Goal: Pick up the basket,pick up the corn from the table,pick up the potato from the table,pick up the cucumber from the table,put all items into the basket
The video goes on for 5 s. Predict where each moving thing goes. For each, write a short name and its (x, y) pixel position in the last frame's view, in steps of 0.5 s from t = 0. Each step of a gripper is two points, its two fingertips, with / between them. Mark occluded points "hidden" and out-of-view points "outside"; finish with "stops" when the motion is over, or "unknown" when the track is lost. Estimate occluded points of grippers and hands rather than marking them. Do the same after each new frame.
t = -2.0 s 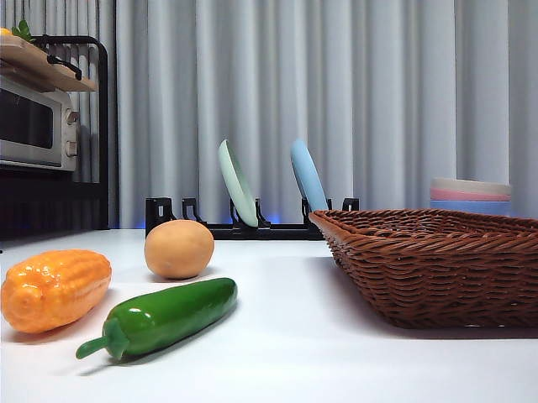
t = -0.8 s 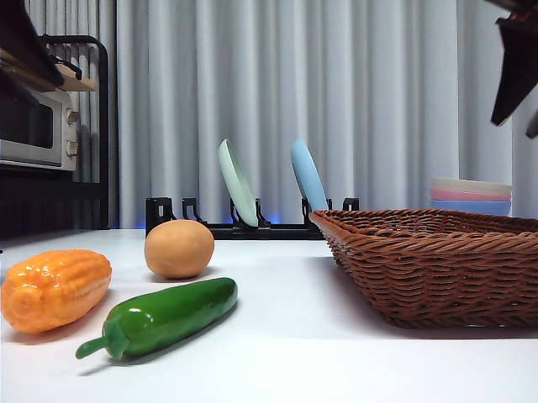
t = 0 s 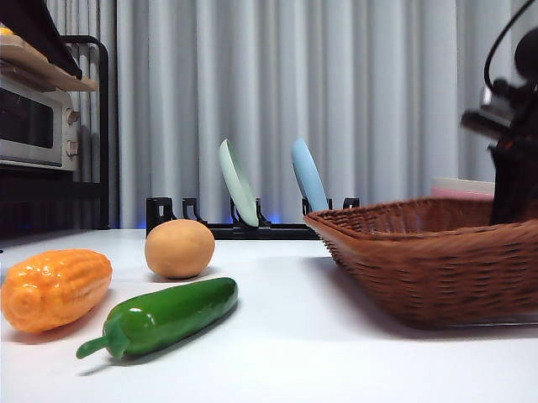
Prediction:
brown wicker basket: (454, 260) (433, 160) (434, 160) (428, 160) (344, 133) (318, 126) (346, 137) (356, 139) (359, 139) (352, 138) (328, 136)
tan potato: (179, 249) (179, 249) (179, 249) (176, 206) (238, 72) (269, 86) (300, 114) (311, 116) (314, 115) (306, 114) (282, 110)
orange corn cob: (56, 290) (56, 290) (56, 290) (56, 290) (56, 290) (56, 290) (59, 290) (60, 290) (60, 290) (40, 290) hidden
left gripper: (76, 76)/(82, 72) (117, 176)/(178, 149) (148, 232)/(205, 227) (148, 199)/(207, 200) (203, 73)/(273, 59) (234, 81)/(306, 77) outside (13, 193)/(108, 168) (26, 248)/(117, 241) (46, 290)/(110, 298) outside
right gripper: (493, 235)/(506, 240) (461, 131)/(472, 139) (462, 132)/(474, 139) (456, 130)/(468, 138) (384, 100)/(396, 107) (362, 91)/(374, 97) (385, 103)/(397, 109) (393, 109)/(404, 115) (394, 111)/(406, 116) (388, 109)/(400, 114) (368, 103)/(380, 109)

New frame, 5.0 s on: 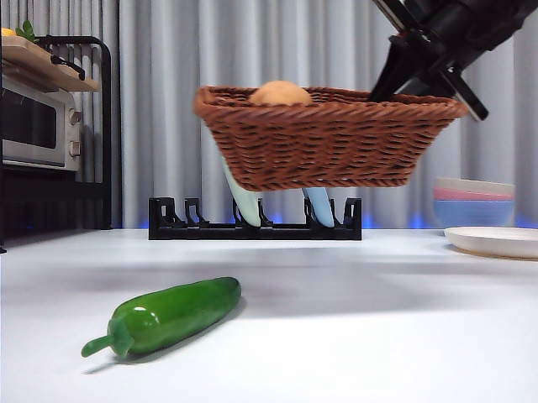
brown wicker basket: (327, 136) (301, 145) (303, 150) (346, 157) (358, 151) (358, 149) (339, 150) (295, 151) (281, 175) (289, 234) (297, 261)
tan potato: (281, 110) (280, 119) (315, 126) (352, 144) (364, 138) (364, 135) (347, 135) (307, 133) (295, 155) (305, 214) (315, 243)
orange corn cob: hidden (216, 100) (235, 134) (283, 152) (297, 144) (297, 141) (277, 140) (231, 138) (217, 161) (225, 224) (231, 251)
green pepper-shaped vegetable: (168, 317) (168, 317) (168, 317) (171, 317) (171, 317) (157, 307) (136, 292) hidden (256, 99) hidden hidden
left gripper: outside (199, 103)/(260, 99) (228, 73)/(297, 28) outside (130, 252)/(218, 252) (145, 302)/(215, 316) (139, 290)/(182, 301) outside (245, 97)/(283, 97) outside outside
right gripper: (367, 103)/(379, 109) (344, 108)/(356, 114) (349, 111)/(362, 116) (386, 130)/(399, 136) (399, 126)/(411, 131) (399, 124)/(411, 129) (382, 122)/(394, 128) (343, 118)/(356, 124) (333, 139)/(346, 146) (344, 196)/(358, 203) (343, 188)/(403, 219)

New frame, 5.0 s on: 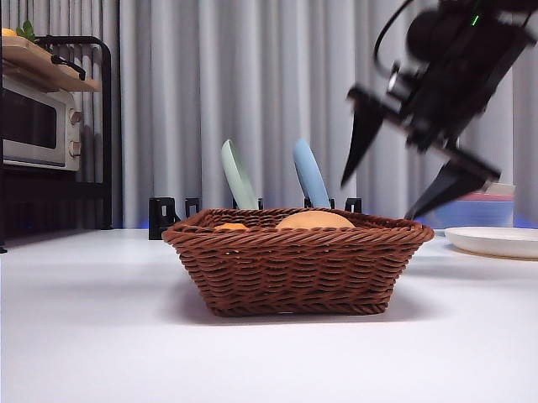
right gripper: (342, 186)/(406, 218) (412, 0)/(443, 25) outside outside outside outside outside outside outside outside outside

